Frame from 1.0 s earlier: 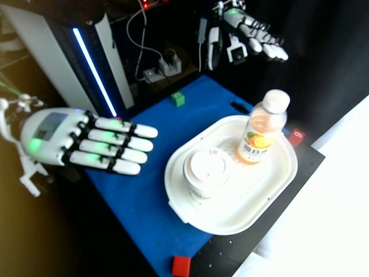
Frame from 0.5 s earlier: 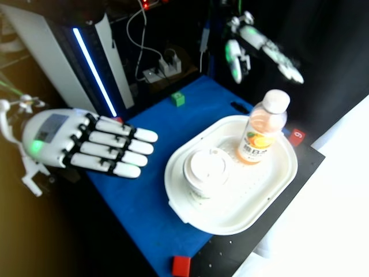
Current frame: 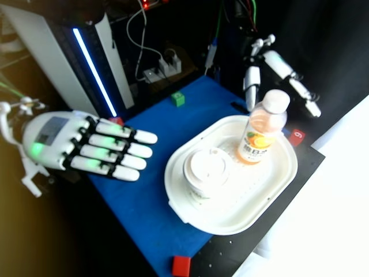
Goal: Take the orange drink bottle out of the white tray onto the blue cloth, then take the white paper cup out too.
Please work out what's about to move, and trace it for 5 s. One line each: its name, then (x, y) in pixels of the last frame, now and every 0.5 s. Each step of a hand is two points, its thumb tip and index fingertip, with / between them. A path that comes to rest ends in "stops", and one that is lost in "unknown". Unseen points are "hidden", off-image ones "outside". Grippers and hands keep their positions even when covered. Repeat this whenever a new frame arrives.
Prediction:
orange drink bottle: (263, 128) (261, 128) (253, 127) (236, 110) (209, 71) (199, 87) (206, 94) (209, 95) stops
white paper cup: (206, 174) (206, 174) (206, 174) (206, 174) (206, 174) (206, 174) (206, 174) (206, 174) (206, 174) hidden (200, 184)
white tray: (231, 175) (231, 175) (231, 175) (231, 175) (231, 175) (231, 175) (231, 175) (231, 175) (231, 175) (230, 178) (225, 183)
left robot hand: (110, 129)/(156, 139) (109, 130)/(154, 141) (109, 131)/(154, 142) (109, 132)/(154, 144) (111, 132)/(155, 143) (111, 133)/(155, 145) (110, 133)/(155, 146) (116, 133)/(165, 143) (178, 141)/(231, 138) (195, 158)/(257, 165) (189, 163)/(252, 178)
right robot hand: (250, 110)/(319, 115) (233, 114)/(310, 129) (230, 126)/(279, 137) (213, 110)/(259, 119) (188, 69)/(223, 74) (181, 82)/(210, 99) (184, 79)/(239, 101) (205, 64)/(272, 81) (215, 61)/(283, 71) (218, 60)/(287, 68) (219, 60)/(284, 72)

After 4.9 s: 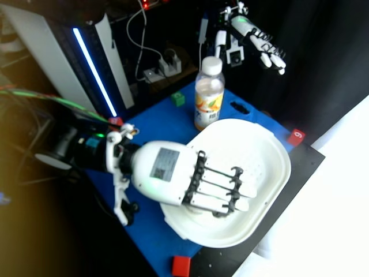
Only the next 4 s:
white paper cup: (201, 186) (195, 177) (178, 155) (158, 130) (150, 125) (149, 133) (149, 140) stops
left robot hand: (190, 164)/(255, 181) (182, 159)/(240, 168) (160, 134)/(219, 128) (138, 110)/(186, 103) (130, 103)/(175, 95) (131, 107)/(177, 99) (127, 109)/(176, 102) (107, 108)/(157, 100) (95, 107)/(146, 99)
right robot hand: (219, 60)/(283, 72) (220, 61)/(285, 70) (220, 60)/(289, 67) (221, 62)/(290, 66) (223, 64)/(291, 65) (224, 66)/(292, 63) (225, 67)/(293, 60) (224, 63)/(294, 55) (223, 61)/(295, 52)

